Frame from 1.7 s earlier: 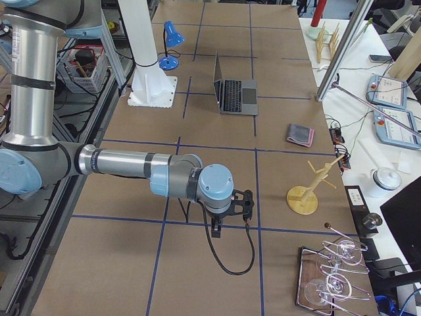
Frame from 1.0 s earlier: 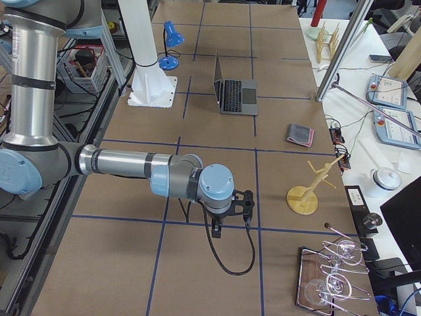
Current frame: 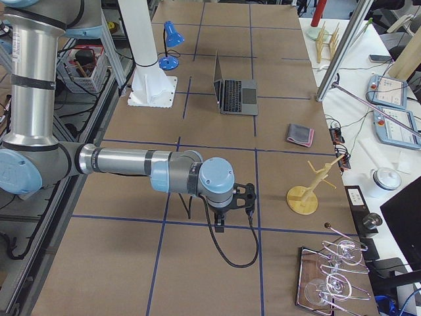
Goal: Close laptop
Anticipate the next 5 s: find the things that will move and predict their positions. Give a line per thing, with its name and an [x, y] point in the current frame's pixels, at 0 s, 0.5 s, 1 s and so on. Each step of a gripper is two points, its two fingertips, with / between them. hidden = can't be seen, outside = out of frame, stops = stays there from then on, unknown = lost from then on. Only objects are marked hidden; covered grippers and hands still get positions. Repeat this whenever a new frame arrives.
left gripper: [220, 232]/[220, 230] [222, 222]/[222, 220] [225, 212]/[225, 210] [227, 198]/[227, 196] [226, 168]/[226, 167] [225, 139]/[225, 137] [219, 120]/[218, 119] [210, 106]/[209, 105] [203, 97]/[203, 95] [198, 89]/[197, 88] [194, 83]/[194, 82]
right gripper: outside outside outside outside outside [227, 30]/[227, 28] [218, 37]/[218, 36] [206, 48]/[206, 47] [203, 53]/[203, 52] [204, 56]/[204, 55] [206, 59]/[206, 57]

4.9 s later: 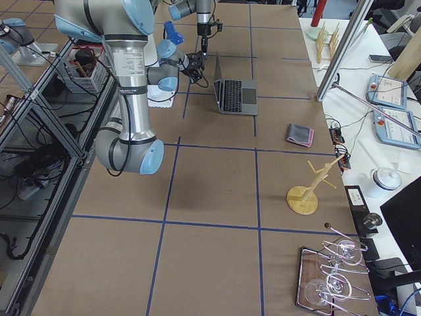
left gripper: [193, 83]/[193, 82] [200, 83]/[199, 81] [206, 82]/[205, 81] [218, 84]/[217, 82] [228, 86]/[227, 84] [235, 87]/[234, 86] [243, 91]/[242, 89] [249, 94]/[249, 92] [254, 97]/[254, 96] [258, 95]/[257, 94] [259, 93]/[259, 91]
right gripper: [205, 59]/[205, 57] [212, 58]/[212, 57] [220, 58]/[220, 57] [224, 57]/[224, 55] [231, 57]/[231, 56] [241, 60]/[241, 58] [244, 64]/[244, 62] [248, 68]/[248, 67] [252, 74]/[252, 72] [254, 78]/[254, 77] [254, 80]/[254, 78]

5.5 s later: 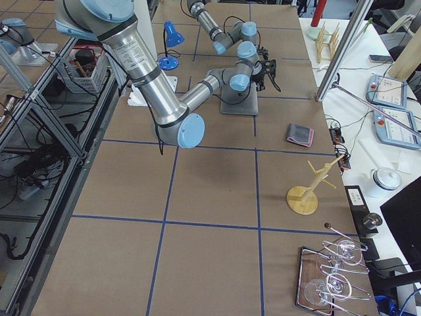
left gripper: [261, 91]/[260, 90] [251, 101]/[250, 100] [241, 112]/[240, 110] [235, 138]/[234, 137] [233, 183]/[232, 182] [224, 210]/[224, 208] [215, 230]/[215, 228] [209, 234]/[209, 232] [206, 237]/[206, 235] stops
right gripper: [254, 80]/[254, 79] [252, 59]/[252, 58] [250, 39]/[250, 37] [249, 28]/[249, 26] outside outside outside outside outside outside outside

